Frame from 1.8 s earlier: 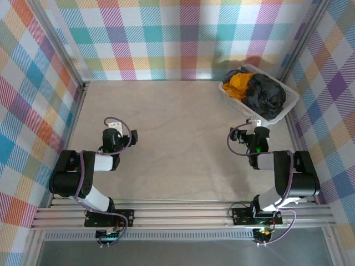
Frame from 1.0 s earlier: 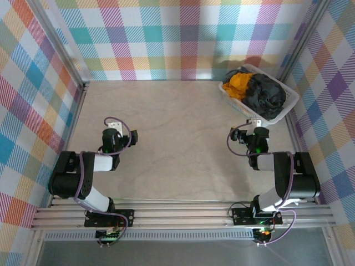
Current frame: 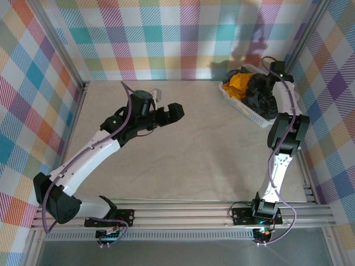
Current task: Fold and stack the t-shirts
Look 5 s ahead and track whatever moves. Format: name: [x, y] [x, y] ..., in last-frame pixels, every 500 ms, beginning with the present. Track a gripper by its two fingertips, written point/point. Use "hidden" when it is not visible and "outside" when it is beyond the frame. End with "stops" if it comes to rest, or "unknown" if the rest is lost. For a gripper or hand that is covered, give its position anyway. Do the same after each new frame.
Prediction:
dark grey t-shirt: [264, 96] [263, 95] [248, 46] [182, 112] [180, 129] [180, 133] [169, 133] [167, 133] [168, 134] [171, 130] [184, 119]
robot's left gripper: [165, 117]/[181, 111] [164, 123]/[181, 117] [158, 121]/[175, 114] [128, 124]/[146, 114] [155, 141]/[173, 137] [181, 143]/[192, 144] [157, 135]/[157, 135] [149, 141]/[149, 141] [148, 145]/[160, 136] [155, 143]/[158, 138] [153, 98]/[153, 98]
robot's right gripper: [255, 91]/[268, 102] [263, 88]/[263, 89] [265, 12]/[266, 12] [189, 89]/[193, 89] [212, 132]/[222, 136] [221, 136]/[230, 142] [207, 136]/[215, 142] [184, 136]/[192, 142] [193, 132]/[193, 132] [198, 130]/[198, 130] [211, 89]/[211, 89]

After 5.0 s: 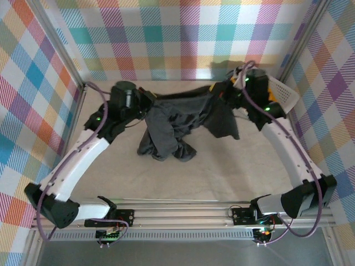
dark grey t-shirt: [184, 119] [214, 94] [191, 103] [183, 119] [177, 129] [177, 129] [180, 129] [186, 128] [188, 129] [189, 139] [190, 141]
robot's left gripper: [153, 97]/[153, 97] [156, 64]/[156, 64] [143, 60]/[143, 59] [130, 134]/[138, 126] [158, 172]/[167, 167] [160, 171]/[163, 169] [163, 161]/[173, 156] [159, 156]/[171, 151] [121, 155]/[131, 146] [135, 153]/[144, 146] [138, 143]/[148, 136]
robot's right gripper: [212, 88]/[212, 88] [255, 43]/[255, 43] [213, 32]/[216, 36] [188, 98]/[197, 102] [220, 152]/[228, 156] [229, 153]/[229, 153] [236, 126]/[236, 126] [239, 108]/[239, 108] [235, 112]/[235, 112] [233, 107]/[233, 107] [229, 104]/[236, 109]

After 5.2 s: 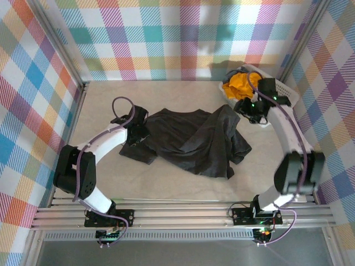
dark grey t-shirt: [190, 141] [190, 141] [190, 141] [190, 141] [171, 136] [170, 136] [170, 136] [173, 138] [176, 140] [180, 142] [181, 141]
robot's left gripper: [134, 141]/[145, 135] [134, 135]/[143, 129] [175, 140]/[182, 139] [192, 149]/[197, 148] [165, 141]/[170, 139] [164, 141]/[169, 139] [164, 141]/[169, 139] [164, 141]/[169, 139] [163, 140]/[169, 138] [166, 138]/[175, 132] [123, 136]/[131, 131]
robot's right gripper: [237, 110]/[244, 115] [236, 173]/[238, 177] [233, 167]/[235, 170] [231, 158]/[233, 160] [223, 159]/[226, 162] [203, 167]/[207, 169] [198, 171]/[201, 173] [195, 170]/[199, 172] [207, 166]/[207, 166] [236, 178]/[236, 178] [248, 164]/[248, 164]

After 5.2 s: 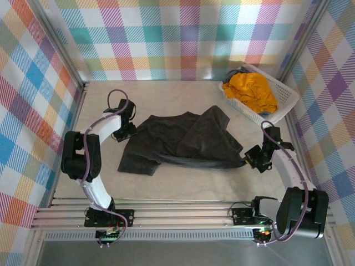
dark grey t-shirt: [182, 141] [182, 141] [182, 141] [183, 129] [170, 104] [165, 112] [160, 111] [153, 100] [148, 121] [151, 124] [155, 126]
robot's left gripper: [123, 138]/[131, 135] [129, 137]/[137, 135] [136, 133]/[136, 133] [120, 104]/[120, 104] [69, 60]/[69, 60] [82, 61]/[82, 61] [74, 28]/[74, 28] [94, 111]/[96, 100] [117, 162]/[121, 154] [126, 153]/[129, 149] [118, 178]/[121, 173]
robot's right gripper: [248, 162]/[248, 162] [247, 161]/[247, 161] [245, 160]/[245, 160] [248, 112]/[248, 113] [265, 69]/[265, 69] [251, 54]/[251, 54] [241, 20]/[241, 20] [237, 82]/[240, 88] [210, 145]/[215, 149] [197, 127]/[201, 129] [206, 128]/[210, 131]

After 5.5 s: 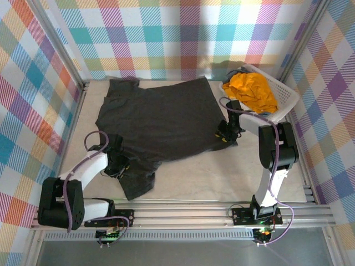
robot's left gripper: [122, 174]/[126, 169] [118, 185]/[122, 179] [127, 200]/[133, 194] [125, 190]/[125, 189] [108, 188]/[108, 188] [109, 189]/[109, 188] [109, 189]/[109, 188] [111, 188]/[111, 188] stops
robot's right gripper: [219, 136]/[223, 139] [225, 130]/[231, 135] [223, 141]/[230, 146] [228, 148]/[234, 154] [235, 153]/[238, 157] [230, 155]/[234, 159] [229, 156]/[232, 160] [229, 156]/[232, 160] [229, 156]/[232, 159] [228, 151]/[230, 153] [229, 147]/[229, 147]

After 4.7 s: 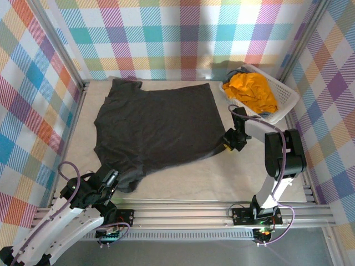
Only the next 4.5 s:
dark grey t-shirt: [155, 130] [157, 132] [159, 131] [162, 127] [161, 123] stops
robot's left gripper: [112, 187]/[112, 187] [111, 187]/[111, 186] [114, 177]/[114, 177] [113, 143]/[113, 142] [114, 125]/[114, 125] [116, 119]/[116, 119] [114, 117]/[114, 117] [115, 117]/[115, 117] [117, 114]/[117, 114] [115, 118]/[122, 112]
robot's right gripper: [227, 147]/[227, 147] [232, 149]/[232, 149] [234, 160]/[234, 160] [228, 138]/[228, 138] [225, 127]/[225, 127] [224, 124]/[224, 124] [225, 124]/[225, 124] [225, 126]/[225, 126] [223, 124]/[224, 125] [222, 123]/[228, 128]

